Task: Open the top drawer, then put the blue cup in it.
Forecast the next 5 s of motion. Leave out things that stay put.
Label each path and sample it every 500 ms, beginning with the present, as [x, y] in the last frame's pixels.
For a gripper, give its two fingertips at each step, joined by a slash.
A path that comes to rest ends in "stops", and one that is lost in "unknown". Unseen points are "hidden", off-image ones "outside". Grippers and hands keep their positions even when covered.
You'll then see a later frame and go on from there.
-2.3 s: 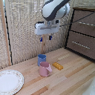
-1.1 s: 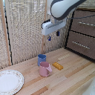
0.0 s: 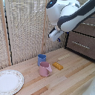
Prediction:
brown fabric drawer with metal handle: [84, 23] [84, 23] [84, 23] [84, 23] [84, 23] [84, 23] [84, 23] [84, 23] [84, 23] [83, 24] [81, 26]
gripper: [66, 34]/[60, 40] [72, 30]/[66, 38] [78, 27]/[72, 35] [82, 25]/[75, 33] [85, 22]/[79, 30] [89, 21]/[83, 30] [94, 20]/[89, 29] [94, 20]/[90, 29] [92, 24]/[90, 28] [91, 24]/[90, 26] [84, 27]/[84, 28]

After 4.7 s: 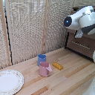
brown fabric drawer with metal handle: [83, 25] [81, 27] [80, 28] stops
gripper: [88, 26]/[88, 27] [82, 28]/[81, 29] [81, 28]/[80, 32] [81, 26]/[76, 35] [77, 32]/[72, 40] [76, 35]/[70, 43] [72, 37]/[66, 44] [70, 37]/[65, 44] [71, 41]/[65, 47] [70, 45]/[64, 51] [66, 45]/[59, 50]

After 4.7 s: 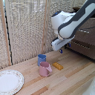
blue cup: [42, 60] [42, 60] [42, 60] [42, 60] [42, 60] [42, 60] [42, 60] [42, 60] [42, 56] [43, 52] [44, 41]
gripper: [69, 46]/[63, 51] [63, 44]/[56, 49] [55, 42]/[48, 45] [50, 44]/[43, 47] [52, 48]/[44, 50] [52, 54]/[44, 55] [51, 59]/[43, 59] [49, 59]/[44, 59] [47, 58]/[46, 58] [47, 52]/[47, 52] [49, 40]/[49, 40]

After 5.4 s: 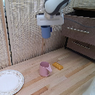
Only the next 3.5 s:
blue cup: [46, 32] [49, 20] [55, 8] [65, 4] [76, 2] [84, 3] [87, 7] hidden
gripper: [51, 31]/[50, 31] [54, 19]/[54, 19] [59, 6]/[59, 6] outside outside outside [93, 6]/[92, 6] unknown

